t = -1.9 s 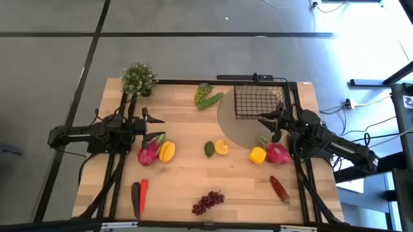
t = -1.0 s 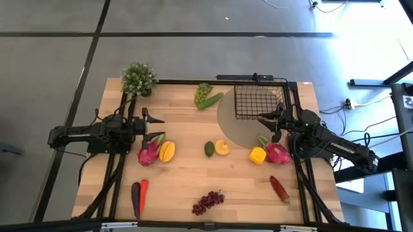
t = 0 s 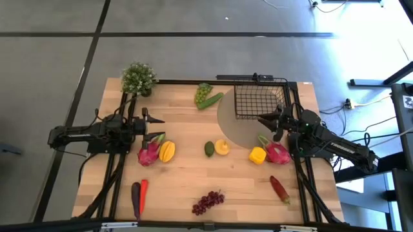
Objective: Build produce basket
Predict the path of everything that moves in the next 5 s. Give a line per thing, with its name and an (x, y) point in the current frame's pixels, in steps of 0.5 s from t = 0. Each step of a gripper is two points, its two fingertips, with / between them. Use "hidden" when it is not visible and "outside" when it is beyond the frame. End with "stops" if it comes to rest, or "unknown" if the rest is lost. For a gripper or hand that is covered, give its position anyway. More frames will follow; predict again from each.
robot's right gripper: (259, 120)/(259, 116) (267, 120)/(267, 120) (274, 124)/(274, 124) (259, 126)/(259, 126) (246, 136)/(246, 136) (232, 140)/(231, 136) (226, 145)/(225, 140) stops

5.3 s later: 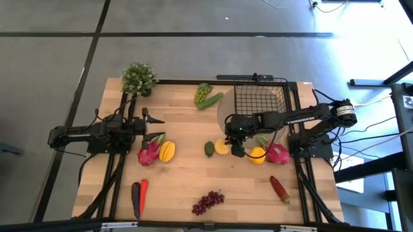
yellow pear: (222, 147) (221, 147) (219, 146) (216, 144) (216, 144) (216, 144) (216, 144) (216, 144) (216, 144) (215, 135) (214, 125)
robot's right gripper: (225, 143)/(225, 140) (224, 144)/(224, 141) (221, 145)/(221, 144) (222, 142)/(222, 142) (221, 143)/(221, 138) (219, 143)/(219, 137) (218, 143)/(218, 137) (217, 143)/(216, 138) (216, 140)/(216, 140) (216, 137)/(216, 137) (216, 120)/(216, 120)

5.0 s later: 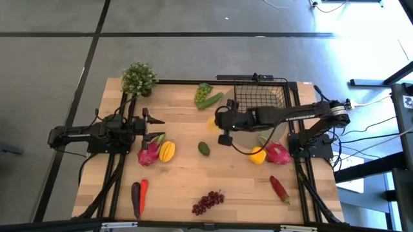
yellow pear: (214, 125) (220, 109) (237, 91) (243, 87) (244, 93) (244, 96) stops
robot's left gripper: (165, 123)/(165, 132) (163, 109)/(165, 119) (173, 109)/(175, 119) (177, 111)/(179, 120) (177, 111)/(178, 120) (177, 111)/(178, 120) (177, 111)/(178, 120) (177, 111)/(179, 120) (176, 111)/(179, 120) (178, 118)/(179, 127) (178, 118)/(179, 127)
robot's right gripper: (216, 120)/(216, 120) (224, 102)/(224, 102) (246, 82)/(246, 82) (248, 79)/(248, 79) (246, 88)/(246, 88) (246, 93)/(246, 93) (246, 93)/(246, 92) (244, 93)/(248, 90) (245, 101)/(249, 97) (239, 138)/(240, 132) (239, 142)/(240, 136)

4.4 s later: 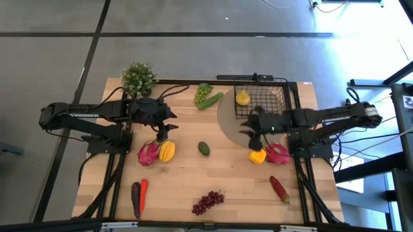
pink dragon fruit: (150, 151) (150, 151) (150, 151) (150, 151) (150, 151) (150, 151) (150, 151) (150, 152) (149, 152) (150, 147) (158, 132)
robot's left gripper: (178, 118)/(179, 127) (178, 118)/(179, 127) (174, 121)/(176, 129) (155, 138)/(160, 143) (154, 135)/(160, 140) (156, 136)/(162, 140) (157, 133)/(163, 137) (156, 135)/(162, 141) (157, 138)/(161, 142) (161, 140)/(161, 140) (171, 120)/(171, 120)
robot's right gripper: (240, 132)/(240, 127) (240, 142)/(240, 136) (237, 131)/(239, 125) (231, 133)/(232, 127) (230, 129)/(232, 124) stops

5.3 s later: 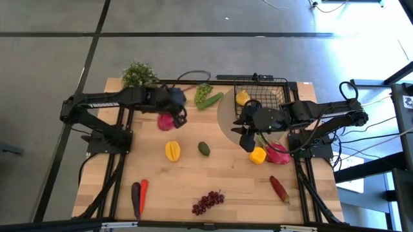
pink dragon fruit: (167, 117) (180, 114) (192, 111) (202, 108) (201, 110) stops
robot's left gripper: (186, 104)/(186, 104) (209, 92)/(209, 92) (212, 98)/(212, 98) (212, 99)/(212, 99) (211, 101)/(211, 101) (211, 103)/(211, 103) (210, 104)/(210, 104) (210, 104)/(210, 104) (210, 104)/(210, 104) (210, 102)/(210, 102) (209, 101)/(209, 101)
robot's right gripper: (232, 130)/(234, 124) (232, 125)/(234, 119) (225, 106)/(228, 101) (217, 108)/(219, 102) (213, 105)/(215, 99) (206, 106)/(207, 100) (204, 106)/(206, 100) (205, 106)/(206, 100) (206, 105)/(206, 101) (211, 110)/(213, 102) (214, 111)/(215, 104)

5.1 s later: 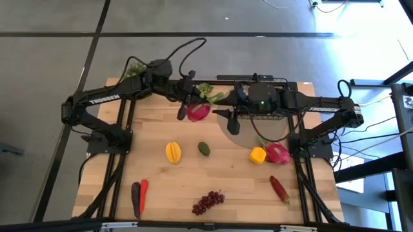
pink dragon fruit: (199, 109) (199, 111) (198, 111) (197, 111) (197, 111) (198, 111) (200, 111) (202, 108) (216, 99) (237, 92) (244, 98)
robot's left gripper: (209, 101)/(209, 101) (210, 102)/(210, 102) (210, 104)/(210, 104) (210, 104)/(210, 104) (210, 104)/(210, 104) (211, 100)/(210, 105) (205, 92)/(205, 97) (198, 87)/(198, 92) (188, 84)/(189, 89) stops
robot's right gripper: (213, 111)/(214, 104) (209, 110)/(211, 103) (206, 107)/(207, 100) (205, 107)/(206, 100) (205, 104)/(205, 104) (205, 104)/(205, 104) (206, 104)/(206, 104) (206, 104)/(206, 104) (222, 91)/(222, 91) (254, 82)/(254, 82) (252, 90)/(252, 90)

